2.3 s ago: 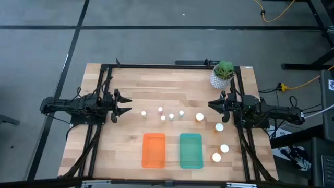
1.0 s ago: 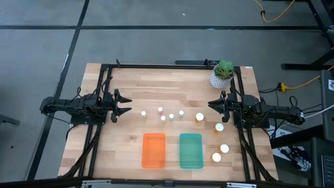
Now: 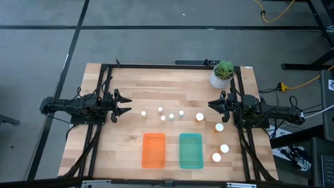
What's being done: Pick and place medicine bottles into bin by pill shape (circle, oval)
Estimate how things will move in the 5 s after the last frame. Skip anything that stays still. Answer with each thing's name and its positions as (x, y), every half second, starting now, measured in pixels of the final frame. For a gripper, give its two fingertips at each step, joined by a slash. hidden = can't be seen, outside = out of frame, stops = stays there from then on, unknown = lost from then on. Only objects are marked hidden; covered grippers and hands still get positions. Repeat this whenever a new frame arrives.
robot's left gripper: (132, 101)/(132, 108) (132, 101)/(132, 108) (132, 101)/(132, 108) (131, 97)/(131, 103) (128, 88)/(128, 93) (129, 89)/(129, 94) (141, 104)/(142, 112) (142, 109)/(144, 116) (143, 109)/(144, 116) (144, 109)/(145, 116) (145, 112)/(145, 117)
robot's right gripper: (208, 105)/(208, 103) (210, 101)/(210, 98) (215, 97)/(214, 95) (223, 91)/(220, 86) (222, 90)/(220, 86) (219, 90)/(218, 86) stops

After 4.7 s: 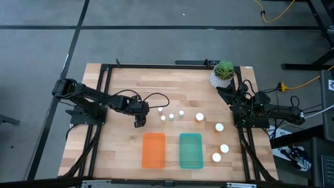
small white-capped yellowish bottle: hidden hidden (152, 115) (155, 134) hidden hidden hidden hidden hidden hidden (153, 142)
robot's left gripper: (145, 109)/(146, 116) (145, 112)/(145, 116) (153, 113)/(154, 116) (154, 134)/(154, 138) (154, 139)/(154, 142) (153, 139)/(153, 143) (152, 139)/(153, 144) (152, 139)/(153, 145) (156, 140)/(157, 147) (163, 136)/(165, 143) (162, 113)/(164, 120)
robot's right gripper: (218, 91)/(216, 87) (218, 91)/(216, 88) (216, 93)/(215, 89) (215, 95)/(214, 91) (214, 97)/(212, 93) stops

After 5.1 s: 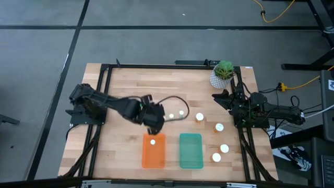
robot's left gripper: (156, 108)/(158, 115) (149, 99)/(148, 105) (150, 101)/(148, 107) (158, 101)/(155, 109) (158, 102)/(155, 110) (159, 104)/(156, 112) (163, 106)/(161, 113) (164, 105)/(161, 113) (162, 106)/(160, 113) (162, 107)/(161, 111) (159, 106)/(158, 110)

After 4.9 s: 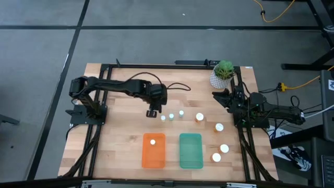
robot's left gripper: (161, 103)/(160, 107) (155, 125)/(154, 130) (152, 147)/(151, 152) (152, 147)/(151, 152) (151, 147)/(150, 152) (151, 147)/(151, 152) (149, 148)/(149, 155) (155, 147)/(155, 156) (137, 148)/(138, 156) (137, 152)/(138, 159) (141, 152)/(141, 159)

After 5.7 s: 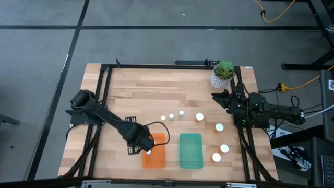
robot's left gripper: (132, 133)/(133, 140) (137, 133)/(137, 140) (143, 131)/(143, 138) (143, 120)/(144, 127) (162, 113)/(162, 120) (164, 114)/(164, 120) (162, 115)/(162, 121) (163, 114)/(163, 120) (166, 114)/(166, 120) (166, 117)/(166, 121) (165, 117)/(165, 121)
robot's right gripper: (213, 98)/(212, 94) (213, 99)/(211, 96) (213, 99)/(211, 96) (212, 100)/(211, 97) (212, 100)/(211, 97) (217, 93)/(215, 89) (219, 92)/(218, 87) stops

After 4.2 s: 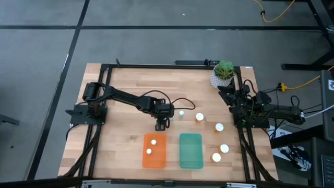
robot's left gripper: (166, 114)/(166, 121) (166, 117)/(166, 121) (164, 120)/(165, 124) (158, 140)/(158, 144) (157, 139)/(158, 143) (161, 136)/(161, 140) (162, 138)/(162, 141) (161, 139)/(161, 144) (164, 136)/(164, 143) (171, 120)/(171, 128) (167, 111)/(167, 118)

